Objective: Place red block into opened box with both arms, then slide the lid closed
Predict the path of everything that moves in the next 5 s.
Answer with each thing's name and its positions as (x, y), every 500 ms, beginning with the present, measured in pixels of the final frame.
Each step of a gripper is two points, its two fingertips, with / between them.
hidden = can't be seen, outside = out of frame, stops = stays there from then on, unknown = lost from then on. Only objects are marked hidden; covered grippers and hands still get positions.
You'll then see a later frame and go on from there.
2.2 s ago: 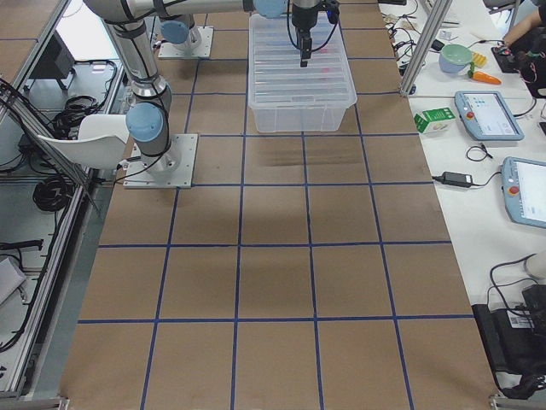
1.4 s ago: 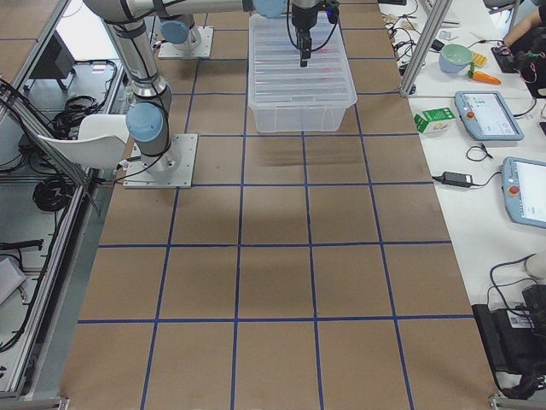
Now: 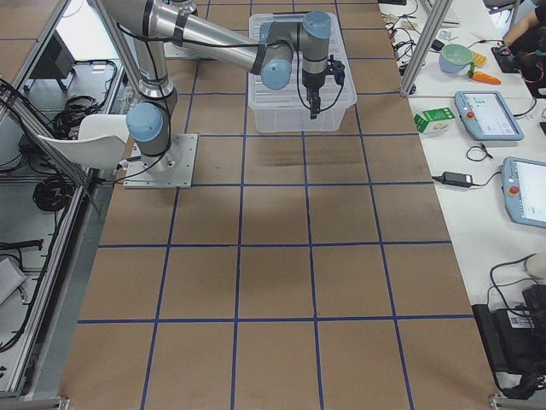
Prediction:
clear plastic box lid: (299, 58) (299, 58) (300, 66) (301, 75) (301, 85) (301, 89) (301, 93) stops
robot's left gripper: outside outside outside/(293, 2) (295, 7)/(296, 16) (295, 16)/(296, 25) (294, 21)/(294, 29) (294, 24)/(294, 30) (297, 22)/(297, 26) outside/(310, 0) outside (301, 15)/(302, 19)
robot's right gripper: (310, 100)/(313, 118) (310, 104)/(313, 121) (313, 115)/(316, 134) (315, 125)/(317, 144) (315, 135)/(318, 155) (314, 144)/(317, 164) (314, 145)/(317, 166) (314, 148)/(316, 169) (316, 142)/(318, 163) (311, 111)/(314, 133) (301, 89)/(304, 111)

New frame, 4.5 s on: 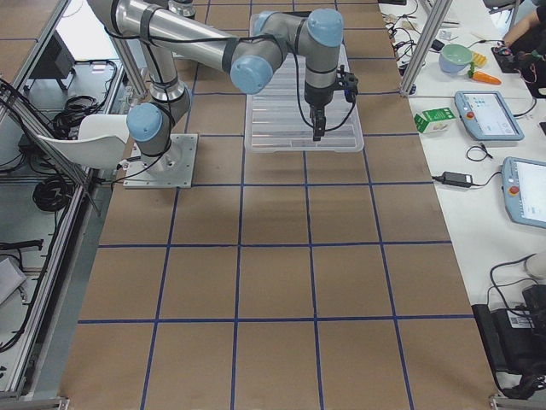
robot's left gripper: outside (302, 13)/(303, 17) (296, 31)/(297, 36) (295, 45)/(296, 49) (294, 52)/(295, 56) (295, 57)/(296, 61) (296, 53)/(297, 61) (298, 36)/(300, 47) (300, 3)/(303, 14) outside outside
robot's right gripper: (312, 114)/(315, 136) (301, 92)/(304, 113) (303, 66)/(304, 85) (304, 54)/(305, 71) (305, 53)/(305, 71) (306, 54)/(307, 71) (307, 54)/(307, 72) (310, 57)/(310, 74) (310, 84)/(315, 104) (304, 116)/(310, 139) (302, 139)/(307, 163)

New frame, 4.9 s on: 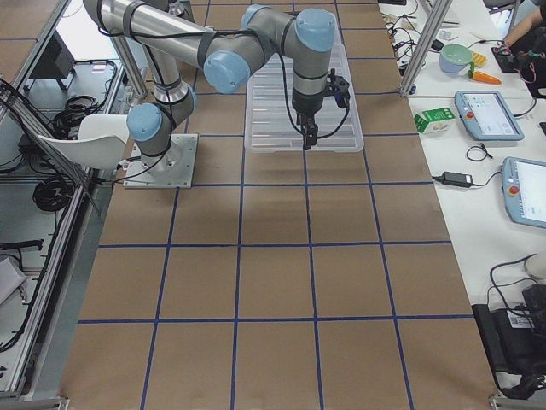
clear plastic box lid: (301, 96) (301, 96) (301, 96) (302, 87) (301, 78) (300, 68) (300, 59) stops
robot's right gripper: (301, 131)/(307, 155) (300, 155)/(305, 177) (300, 159)/(305, 181) (304, 147)/(308, 169) (307, 130)/(311, 150) (308, 112)/(312, 131) (309, 107)/(313, 126) (317, 98)/(321, 116) (309, 68)/(313, 88) (302, 50)/(304, 68) (300, 46)/(302, 63)

